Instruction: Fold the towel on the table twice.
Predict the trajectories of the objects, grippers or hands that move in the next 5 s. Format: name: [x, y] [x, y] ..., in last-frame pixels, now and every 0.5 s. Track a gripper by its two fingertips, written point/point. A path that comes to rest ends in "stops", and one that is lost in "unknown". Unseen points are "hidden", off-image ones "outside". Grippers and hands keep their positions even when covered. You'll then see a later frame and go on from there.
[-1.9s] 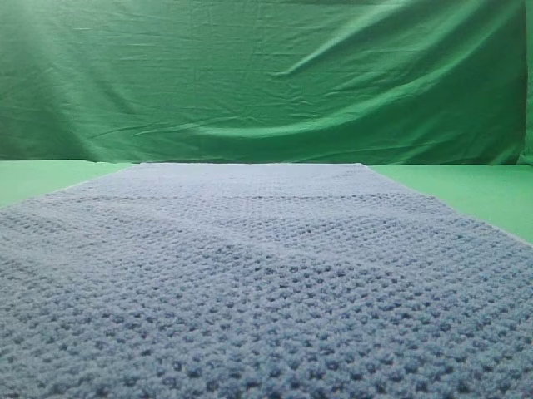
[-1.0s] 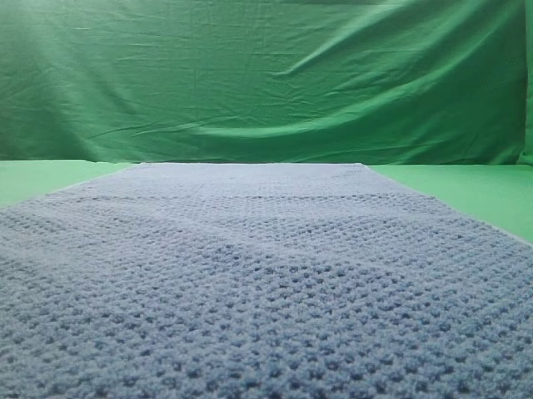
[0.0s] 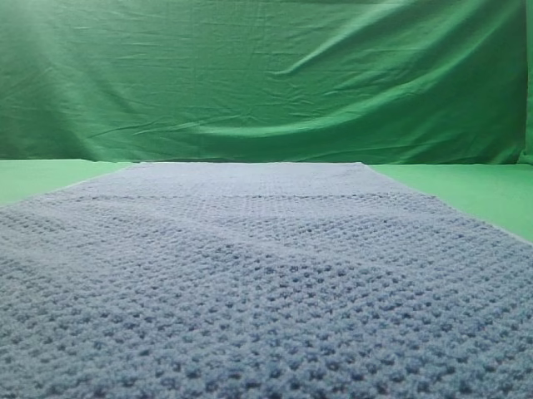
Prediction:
left gripper: outside outside outside outside outside outside [0, 173]/[68, 166] [1, 189]/[70, 188] [6, 198]/[71, 200] [8, 200]/[74, 203] [51, 199]/[66, 201]
right gripper: outside outside outside outside outside [457, 85]/[515, 92] [395, 165]/[468, 167] [374, 195]/[452, 196] [372, 200]/[448, 200] [378, 201]/[446, 201] [399, 201]/[415, 198]

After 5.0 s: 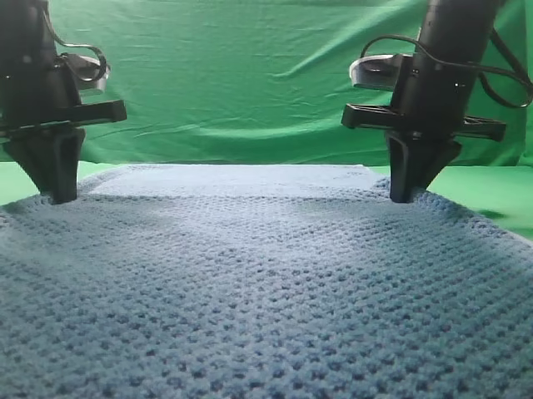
blue knitted towel: [266, 281] [266, 255] [250, 148] [245, 88] [254, 90] [263, 92] [266, 105] [266, 127] [266, 156] [266, 175] [266, 186]
left gripper: [54, 199]/[66, 201] [82, 126]/[90, 129] outside outside outside outside outside outside [28, 81]/[36, 79] [42, 123]/[50, 122] [51, 147]/[60, 147]
right gripper: [401, 201]/[412, 198] [378, 127]/[389, 125] outside outside outside outside outside outside [470, 73]/[480, 74] [435, 115]/[445, 115] [416, 139]/[427, 137]

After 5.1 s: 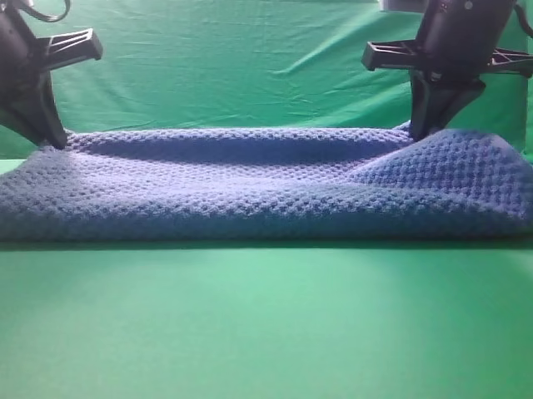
blue knitted towel: [266, 185] [266, 185] [266, 198] stops
left gripper: [51, 147]/[61, 147] [48, 150]/[62, 147] [13, 52]/[83, 33] outside outside outside outside outside outside outside outside
right gripper: [417, 138]/[428, 136] [424, 135]/[437, 132] [411, 40]/[496, 40] outside outside outside outside outside outside outside outside

